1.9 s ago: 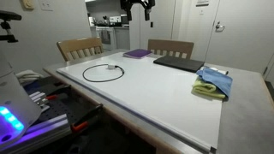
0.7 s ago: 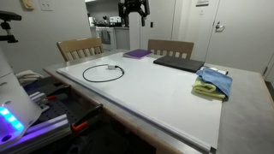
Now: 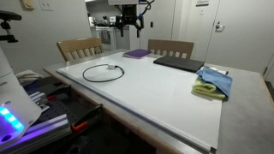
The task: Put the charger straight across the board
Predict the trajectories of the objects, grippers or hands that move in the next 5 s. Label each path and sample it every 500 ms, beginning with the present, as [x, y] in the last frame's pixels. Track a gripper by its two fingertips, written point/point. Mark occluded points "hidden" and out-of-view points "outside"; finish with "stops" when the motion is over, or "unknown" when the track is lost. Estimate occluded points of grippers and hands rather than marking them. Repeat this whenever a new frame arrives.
gripper: [138, 37]/[124, 37] [132, 45]/[118, 44] [127, 53]/[114, 51] [124, 61]/[112, 59] [124, 62]/[111, 60] [119, 60]/[106, 58] [118, 61]/[106, 59] [113, 61]/[103, 60] [112, 62]/[103, 61] [114, 62]/[105, 63] [118, 64]/[111, 65]

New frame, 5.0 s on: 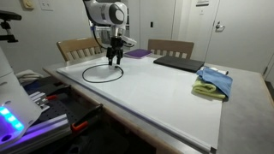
white charger with black cable: [105, 72] [105, 72] [105, 72] [106, 72] [107, 71] [108, 71] [110, 71] [113, 72] [116, 73] [120, 75] [125, 78]
gripper: [118, 64]/[111, 65] [118, 64]/[111, 65] [118, 63]/[111, 65] [118, 64]/[114, 65] [123, 63]/[118, 64] [128, 62]/[122, 63] [136, 62]/[129, 63] [143, 63]/[136, 64] [149, 65]/[142, 66] [162, 72]/[154, 72] [170, 82]/[163, 81]

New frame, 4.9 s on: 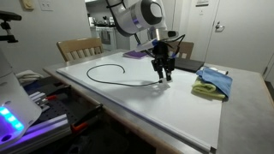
gripper: [168, 80]/[162, 79] [168, 85]/[165, 82] [165, 85]/[165, 81] [165, 83]/[164, 75] [164, 63]/[158, 58] [152, 54]/[143, 50] [142, 58]/[130, 54] [132, 61]/[119, 59] [129, 69]/[116, 69] [134, 68]/[123, 71] [136, 66]/[125, 70]

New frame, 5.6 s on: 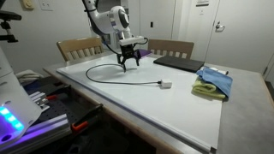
gripper: [137, 66]/[125, 70] [134, 68]/[121, 70] [132, 68]/[119, 68] [133, 68]/[121, 70] [134, 68]/[122, 70] [131, 69]/[125, 69] [127, 69]/[127, 69] [128, 64]/[127, 64] [126, 64]/[126, 64] [124, 63]/[123, 63] [119, 60]/[119, 60]

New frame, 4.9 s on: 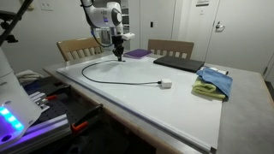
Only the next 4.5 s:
gripper: [120, 61]/[120, 61] [114, 58]/[114, 58] [114, 58]/[114, 58] [114, 57]/[114, 58] [111, 55]/[111, 55] [107, 54]/[107, 54] [105, 54]/[105, 55] [98, 52]/[99, 52] [104, 49]/[108, 51] [110, 41]/[115, 43]

